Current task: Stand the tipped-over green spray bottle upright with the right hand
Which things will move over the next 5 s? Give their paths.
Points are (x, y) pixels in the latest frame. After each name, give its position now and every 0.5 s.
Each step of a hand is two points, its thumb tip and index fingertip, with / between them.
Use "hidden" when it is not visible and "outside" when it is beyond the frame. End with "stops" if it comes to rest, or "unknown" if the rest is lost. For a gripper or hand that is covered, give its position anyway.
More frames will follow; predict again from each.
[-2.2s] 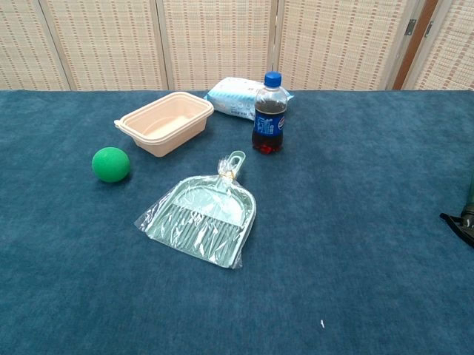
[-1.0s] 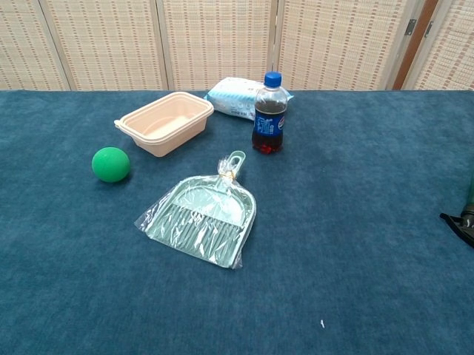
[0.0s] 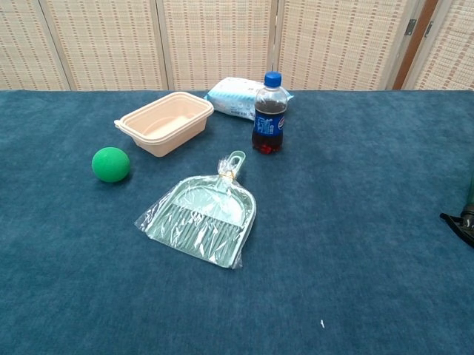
right robot hand: outside outside outside outside outside outside outside (470, 149)/(473, 135) (472, 151)/(473, 137) (464, 155)/(473, 141) (457, 157)/(473, 145)

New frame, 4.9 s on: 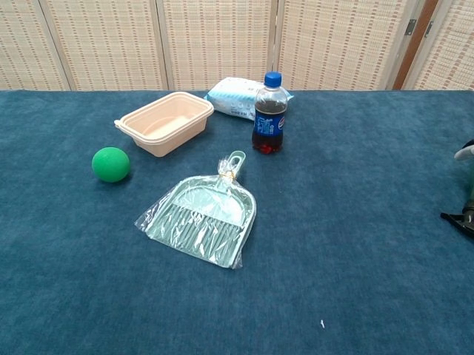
green spray bottle: (473, 192) (473, 192) (473, 192) (473, 192) (473, 190) (473, 188) (473, 187) (473, 183) (473, 172) (473, 149) (473, 129)
right robot hand: (456, 157)/(473, 144) (459, 159)/(473, 146) (452, 160)/(473, 148) (449, 167)/(473, 155) (447, 165)/(473, 156) (443, 162)/(473, 156) (444, 168)/(473, 161) (450, 173)/(473, 165) (454, 161)/(473, 157) (453, 141)/(473, 138) (451, 119)/(473, 113)

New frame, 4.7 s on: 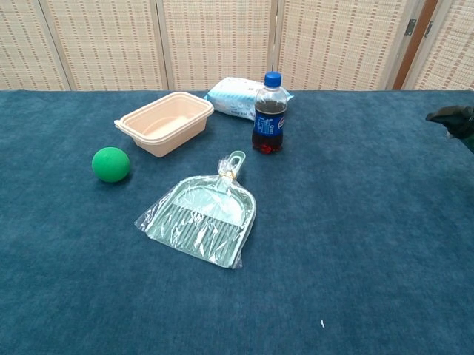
green spray bottle: (473, 139) (473, 123) (473, 138) (471, 142) (465, 142) (461, 143) (462, 149) (461, 154) (462, 159) (461, 157) (460, 153)
right robot hand: (449, 135)/(473, 129) (453, 108)/(473, 103) (461, 84)/(473, 82) (469, 65)/(473, 68) outside outside outside outside outside outside outside

